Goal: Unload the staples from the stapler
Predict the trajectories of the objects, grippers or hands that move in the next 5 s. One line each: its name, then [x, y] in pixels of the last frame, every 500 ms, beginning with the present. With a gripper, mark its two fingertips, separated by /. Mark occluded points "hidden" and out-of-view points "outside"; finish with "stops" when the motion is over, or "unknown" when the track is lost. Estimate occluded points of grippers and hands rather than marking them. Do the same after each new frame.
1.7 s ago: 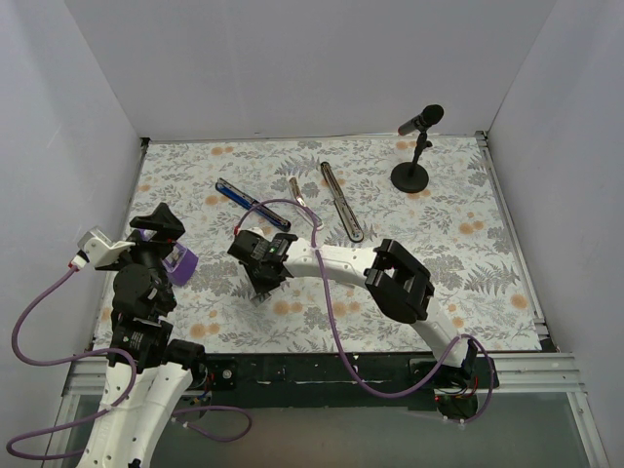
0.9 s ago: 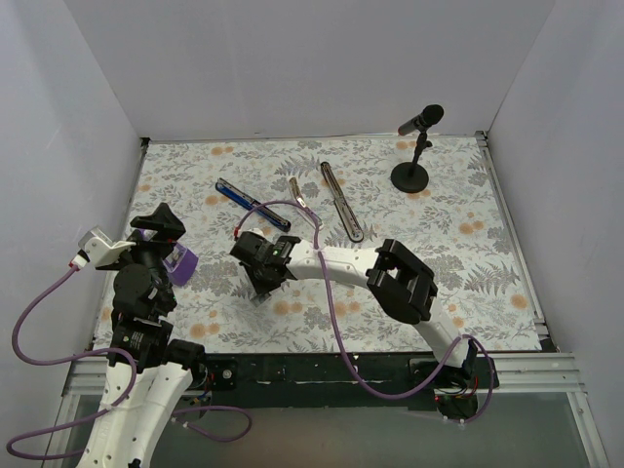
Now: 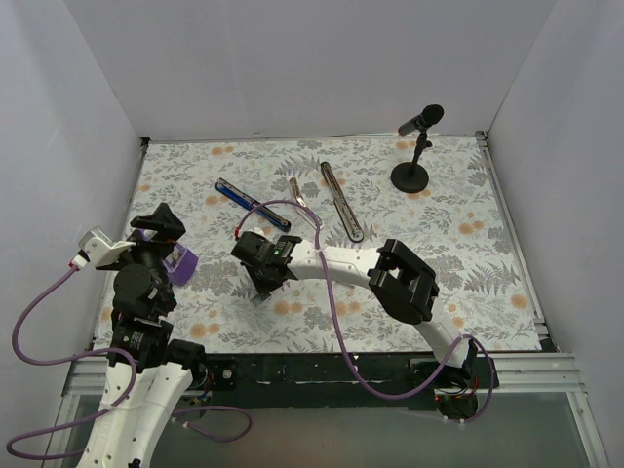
right gripper: [258, 292]/[265, 294] [256, 290]/[264, 292] [254, 290]/[262, 291] [255, 291]/[262, 293] [256, 294]/[264, 297] [256, 295]/[264, 298] [255, 294]/[263, 297] [255, 294]/[263, 297] [256, 292]/[263, 294] [263, 271]/[270, 273] [275, 241]/[282, 244]

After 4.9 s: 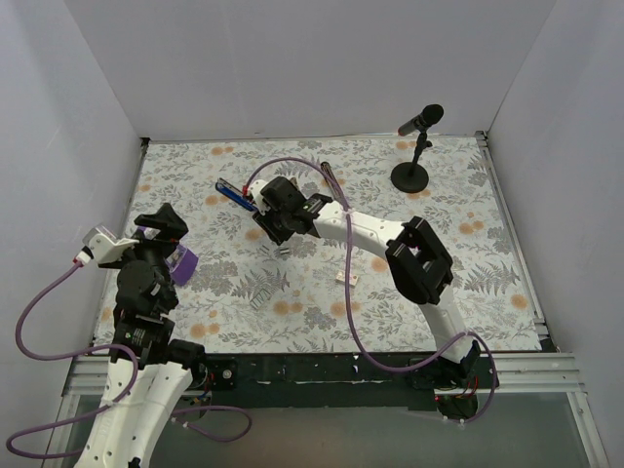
left gripper: [137, 220]/[168, 204] [175, 217]/[208, 221] [213, 214]/[249, 239] [213, 215]/[249, 241] [212, 217]/[248, 243] [211, 218]/[248, 243] [211, 218]/[248, 243] [211, 218]/[248, 242] [209, 215]/[247, 239] [205, 209]/[245, 235] [202, 204]/[244, 231]
right gripper: [274, 241]/[282, 244] [279, 242]/[287, 245] [284, 244]/[291, 247] [283, 247]/[292, 250] [282, 251]/[292, 253] [282, 255]/[292, 256] [282, 257]/[292, 259] [282, 260]/[293, 262] [283, 262]/[295, 265] [286, 264]/[298, 267] [289, 265]/[301, 270]

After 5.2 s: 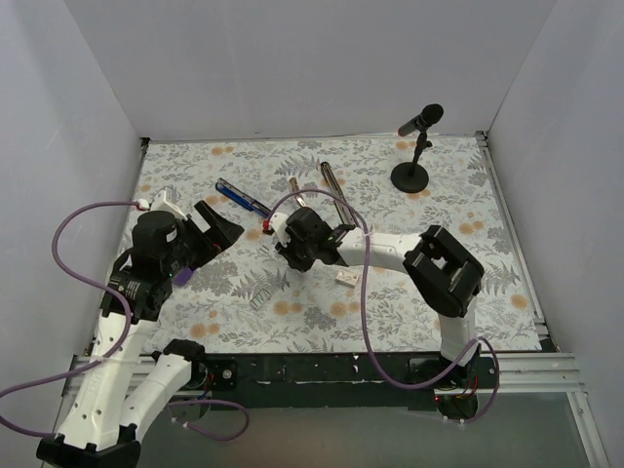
left gripper: [200, 202]/[243, 229] [213, 207]/[255, 236] [227, 213]/[267, 244] [216, 206]/[247, 239] [204, 201]/[235, 233] [193, 196]/[224, 227] stops
right gripper: [291, 266]/[302, 271] [283, 259]/[291, 264] [275, 252]/[280, 257] [267, 288]/[276, 293] [264, 290]/[273, 295] [261, 293]/[270, 298] [260, 295]/[268, 300] stops

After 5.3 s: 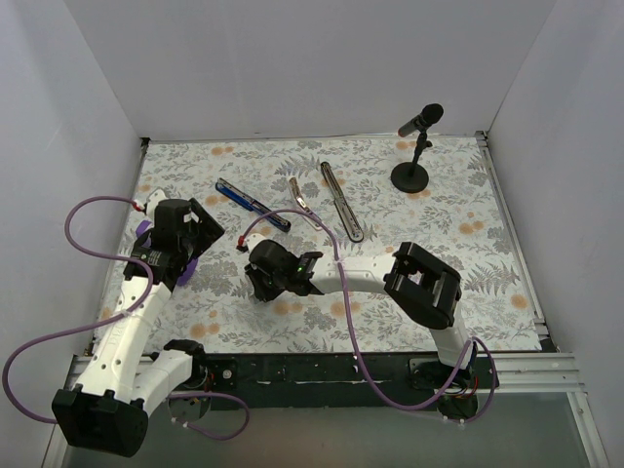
left gripper: [193, 199]/[224, 231] [215, 240]/[224, 260] [229, 278]/[229, 293] [240, 294]/[244, 308] [249, 291]/[253, 304] [236, 263]/[237, 276] [200, 213]/[200, 223] [179, 230]/[179, 243] [175, 240]/[175, 254] [174, 245]/[174, 260] [173, 248]/[173, 263]
right gripper: [256, 297]/[265, 301] [264, 291]/[272, 296] [283, 279]/[291, 285] [296, 271]/[305, 278] [295, 271]/[304, 278] [277, 279]/[287, 285] [263, 286]/[272, 292] [261, 292]/[268, 296] stops

